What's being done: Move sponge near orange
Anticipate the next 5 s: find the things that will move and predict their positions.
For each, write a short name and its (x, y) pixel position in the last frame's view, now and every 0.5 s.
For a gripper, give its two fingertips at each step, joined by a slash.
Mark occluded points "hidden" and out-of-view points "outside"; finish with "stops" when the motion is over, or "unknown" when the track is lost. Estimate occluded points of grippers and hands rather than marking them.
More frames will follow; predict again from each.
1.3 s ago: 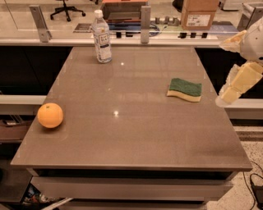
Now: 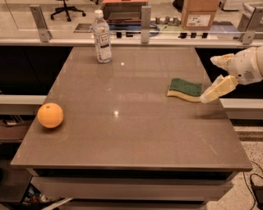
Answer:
robot gripper: (203, 100)/(212, 59) (200, 106)/(208, 69) (198, 105)/(205, 69) (193, 102)/(200, 68) (187, 98)/(191, 74) (184, 96)/(187, 80) stops

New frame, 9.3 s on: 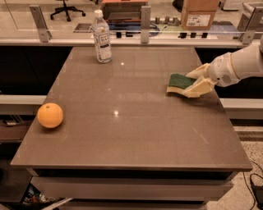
green and yellow sponge: (184, 85) (176, 87) (166, 89) (149, 92) (133, 95) (121, 99) (110, 106) (107, 114) stops
robot gripper: (185, 93)/(187, 76) (177, 95)/(180, 77) (167, 98)/(169, 78) (151, 102)/(153, 81) (135, 104)/(137, 83) (122, 108)/(124, 87) (111, 116)/(114, 94) (107, 124)/(110, 102) (107, 125)/(110, 102) (106, 125)/(110, 102) (104, 123)/(110, 99)

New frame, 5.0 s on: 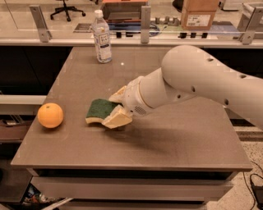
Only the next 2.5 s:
robot gripper: (104, 123)/(110, 99) (111, 125)/(118, 91) (117, 127)/(127, 82) (128, 124)/(140, 72) (148, 110)/(162, 60) (172, 99)/(193, 47)

